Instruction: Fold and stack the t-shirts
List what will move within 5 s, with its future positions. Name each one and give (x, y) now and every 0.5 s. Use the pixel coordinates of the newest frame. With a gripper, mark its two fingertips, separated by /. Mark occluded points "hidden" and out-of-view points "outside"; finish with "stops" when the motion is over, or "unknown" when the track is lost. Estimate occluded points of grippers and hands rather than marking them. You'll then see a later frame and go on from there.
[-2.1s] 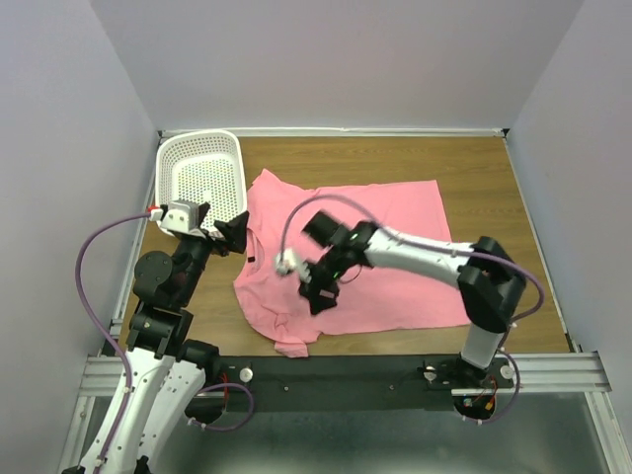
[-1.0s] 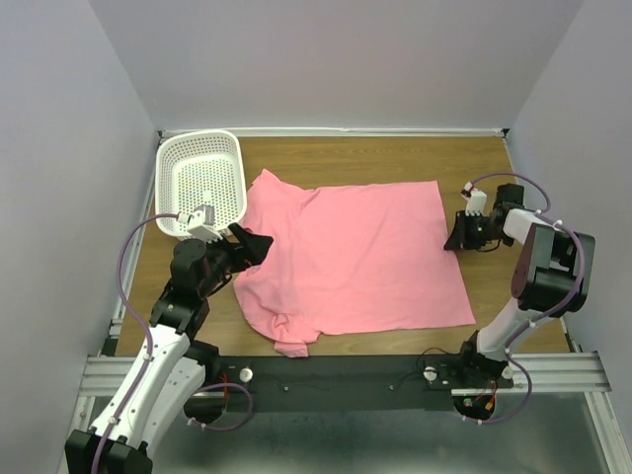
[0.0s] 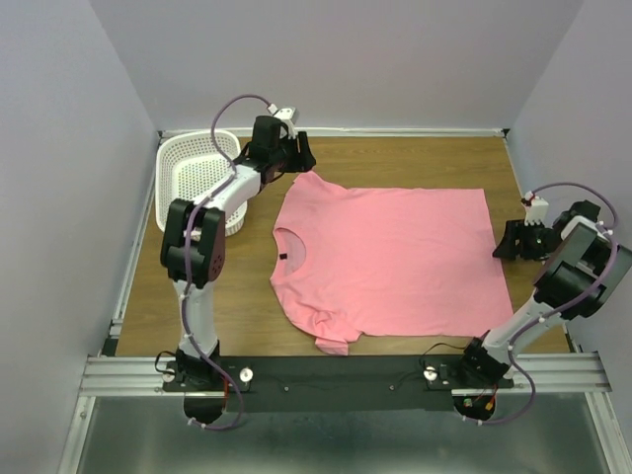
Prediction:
robot's left gripper: (297, 160)/(315, 159) (299, 165)/(316, 164) (309, 174)/(309, 174) (315, 171)/(315, 171) (311, 210)/(329, 217) (303, 244)/(315, 243) (310, 234)/(319, 229) (307, 234)/(318, 228) (308, 239)/(316, 234) (313, 226)/(313, 226) (311, 217)/(311, 217)
robot's right gripper: (493, 254)/(511, 252) (476, 249)/(491, 246) (475, 244)/(489, 242) (472, 244)/(486, 242) (470, 244)/(483, 242) (464, 247)/(476, 243) (463, 248)/(476, 245) (463, 248)/(476, 245) (463, 248)/(476, 245) (467, 242)/(481, 238) (465, 201)/(483, 203)

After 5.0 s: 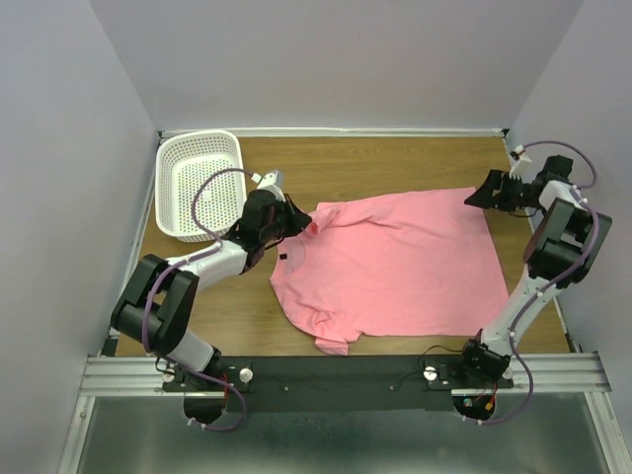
pink t-shirt: (392, 267) (392, 267) (392, 267) (392, 267) (391, 256) (388, 252) (383, 257) (379, 262) (361, 276) (363, 257) (365, 254)
robot's left gripper: (311, 217)/(311, 217) (315, 213)/(315, 213) (315, 213)/(315, 213) (314, 212)/(314, 212) (295, 173)/(295, 173) (236, 92)/(236, 92) (109, 71)/(109, 71) (246, 96)/(246, 96) (306, 165)/(306, 165) (290, 141)/(290, 141) (287, 137)/(287, 137)
robot's right gripper: (465, 200)/(483, 203) (466, 185)/(480, 187) (464, 187)/(470, 187) (465, 188)/(465, 188) (481, 191)/(481, 191) (558, 93)/(558, 93) outside (512, 138)/(512, 138) (456, 195)/(456, 195) (464, 176)/(464, 176) (479, 173)/(479, 173)

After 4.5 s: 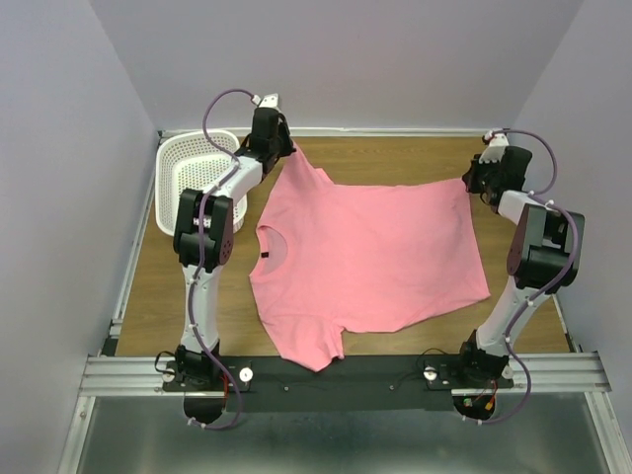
robot's left gripper: (290, 141)/(290, 141) (287, 137)/(287, 137) (286, 150)/(286, 150) (285, 155)/(285, 155) (284, 166)/(284, 166) (283, 178)/(283, 178) (281, 187)/(281, 187) (283, 196)/(283, 196) (282, 205)/(282, 205) (283, 213)/(283, 213) (267, 218)/(287, 220)
robot's right gripper: (464, 176)/(464, 176) (479, 173)/(479, 173) (479, 180)/(479, 180) (483, 187)/(483, 187) (482, 190)/(482, 190) (485, 194)/(485, 194) (484, 196)/(484, 196) (487, 200)/(493, 200) (485, 204)/(494, 204) (483, 205)/(492, 205) (473, 218)/(484, 215)

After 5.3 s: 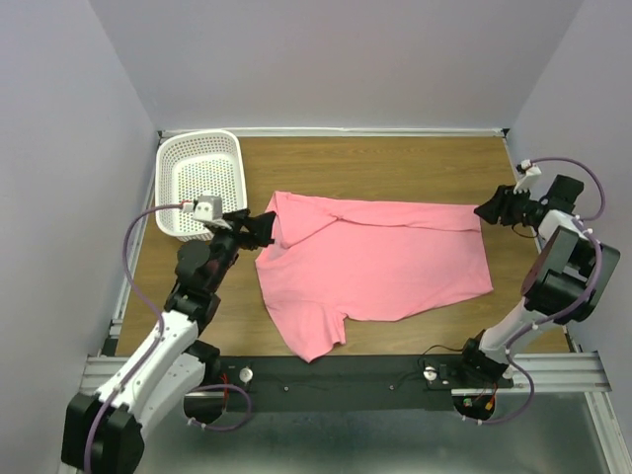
robot's left gripper: (250, 210)/(275, 210) (282, 205)/(299, 205) (310, 211)/(325, 214) (316, 217)/(318, 217) (319, 213)/(319, 213) (317, 214)/(319, 215) (318, 215)/(318, 215) (329, 250)/(340, 255) (291, 183)/(308, 183) (275, 197)/(291, 194) (278, 197)/(283, 196)

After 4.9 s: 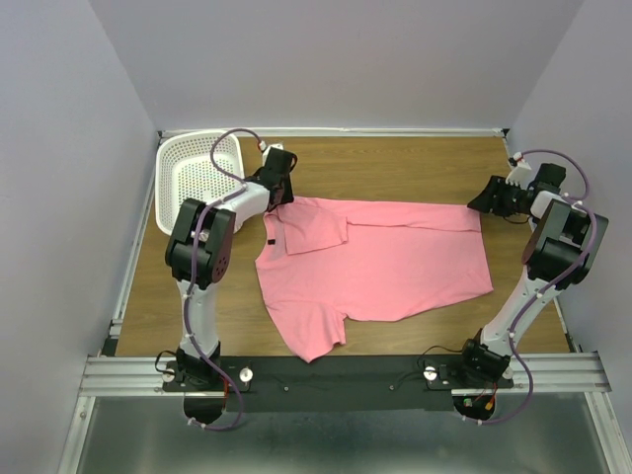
pink t-shirt: (369, 265) (366, 264) (363, 263) (360, 258) (373, 232) (373, 232) (373, 232) (373, 232) (375, 229) stops
robot's left gripper: (275, 198)/(286, 196) (276, 192)/(277, 192) (275, 192)/(275, 192) (274, 183)/(274, 183) (280, 165)/(285, 164) (259, 139)/(280, 135) (277, 257)/(291, 255) (228, 226)/(253, 233) (247, 222)/(275, 243) (305, 252)/(317, 277) (331, 271)/(334, 294)
robot's right gripper: (468, 204)/(481, 207) (471, 198)/(485, 200) (463, 199)/(475, 202) (467, 199)/(467, 199) (475, 170)/(482, 172) (470, 184)/(497, 180) (435, 263)/(440, 242) (342, 324)/(328, 299) (326, 304)/(326, 304) (337, 267)/(337, 267) (340, 271)/(340, 271)

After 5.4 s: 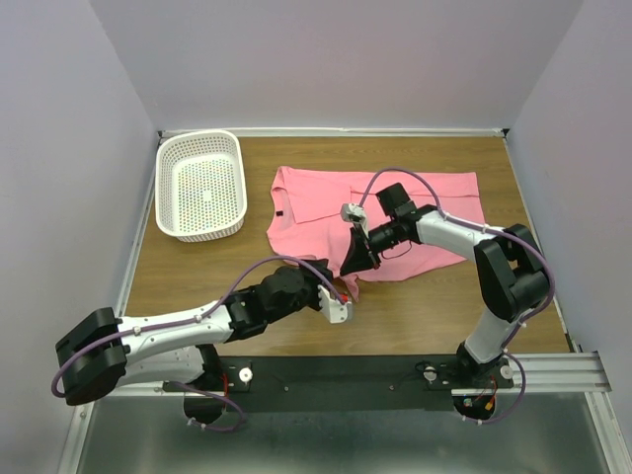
robot's left gripper: (328, 261)/(329, 280) (331, 271)/(331, 271) (338, 280)/(338, 280) (341, 291)/(341, 291) (341, 290)/(341, 290) (341, 290)/(341, 290) (340, 290)/(340, 290) (339, 287)/(339, 287) (333, 270)/(333, 270) (331, 242)/(331, 242) (322, 223)/(322, 223)
robot's right gripper: (340, 272)/(340, 272) (341, 273)/(341, 272) (391, 234)/(399, 217) (470, 238)/(476, 231) (470, 229)/(476, 224) (469, 232)/(476, 226) (469, 233)/(475, 228) (472, 232)/(472, 232) (483, 233)/(483, 233) (482, 230)/(482, 230) (489, 225)/(489, 225)

